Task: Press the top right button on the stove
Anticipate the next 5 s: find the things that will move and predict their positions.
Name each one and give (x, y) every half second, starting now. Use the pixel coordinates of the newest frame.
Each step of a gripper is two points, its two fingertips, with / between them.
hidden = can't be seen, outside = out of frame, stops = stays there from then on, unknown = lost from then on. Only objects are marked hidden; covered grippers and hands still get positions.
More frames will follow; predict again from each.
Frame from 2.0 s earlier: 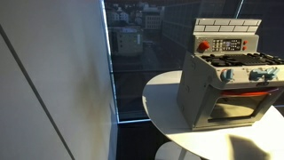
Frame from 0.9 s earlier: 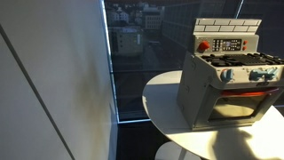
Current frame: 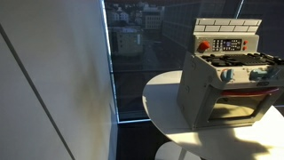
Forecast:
black robot gripper: outside outside outside outside outside (279, 45)/(282, 48) (272, 46)/(282, 49) (264, 46)/(281, 49) (259, 45)/(278, 48) (257, 44)/(276, 47) (255, 44)/(274, 46)

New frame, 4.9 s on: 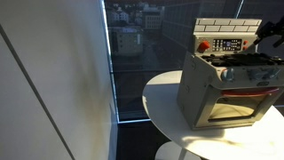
black robot gripper: (255, 44)/(275, 46) (252, 44)/(272, 47) (250, 44)/(269, 47) (249, 44)/(268, 47) (248, 44)/(267, 46) (246, 44)/(266, 46) (246, 44)/(266, 46) (246, 44)/(265, 46) (246, 44)/(265, 46) (248, 44)/(268, 47) (250, 45)/(270, 47)

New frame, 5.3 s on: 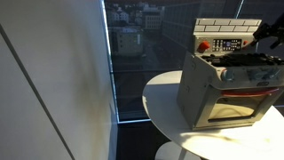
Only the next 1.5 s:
black robot gripper: (252, 45)/(272, 48) (264, 43)/(281, 46) outside outside

